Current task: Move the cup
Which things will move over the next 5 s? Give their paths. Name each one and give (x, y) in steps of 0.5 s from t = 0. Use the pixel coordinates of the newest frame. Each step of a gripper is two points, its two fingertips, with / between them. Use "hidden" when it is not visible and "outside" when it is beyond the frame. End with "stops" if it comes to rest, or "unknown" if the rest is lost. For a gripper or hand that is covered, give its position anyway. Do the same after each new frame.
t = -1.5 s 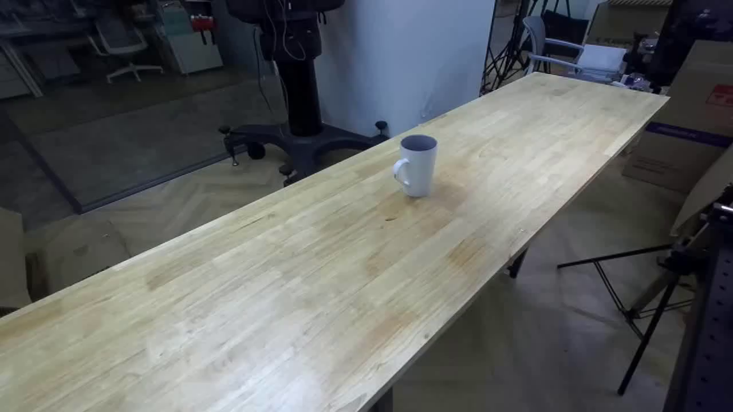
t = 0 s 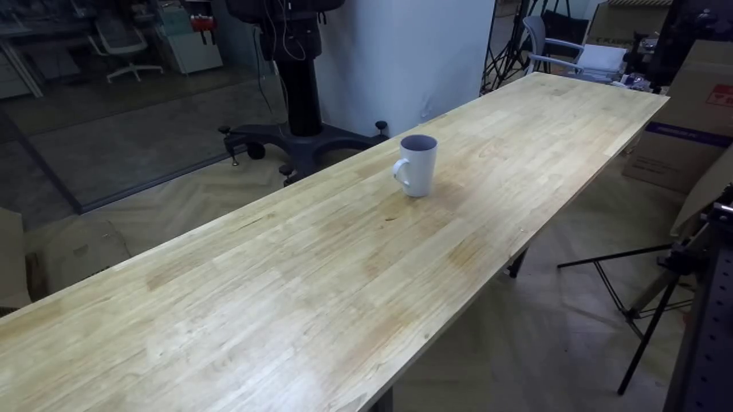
black robot gripper: outside outside (417, 26)/(465, 8) (415, 36)/(451, 20) (421, 48)/(450, 30) (425, 66)/(450, 49) (427, 86)/(451, 70) (430, 106)/(451, 92) (430, 123)/(452, 109) (428, 138)/(454, 124) (425, 149)/(453, 136)

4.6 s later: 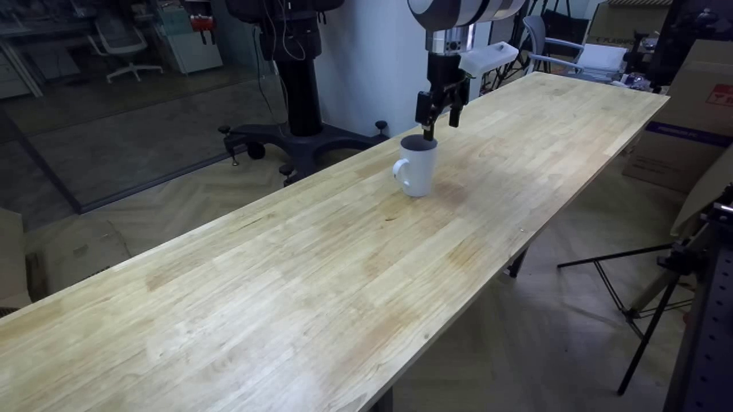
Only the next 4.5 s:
white mug: (417, 166) (417, 166) (417, 165) (413, 165) (409, 165) (403, 176) (401, 196) (404, 208) stops
black robot gripper: (428, 140)/(454, 126) (425, 151)/(452, 138) (425, 154)/(441, 147) (421, 151)/(431, 147) (417, 149)/(422, 147) (413, 160)/(417, 157) (413, 180)/(417, 177) (412, 193)/(425, 186) (407, 196)/(437, 180) (401, 173)/(440, 155)

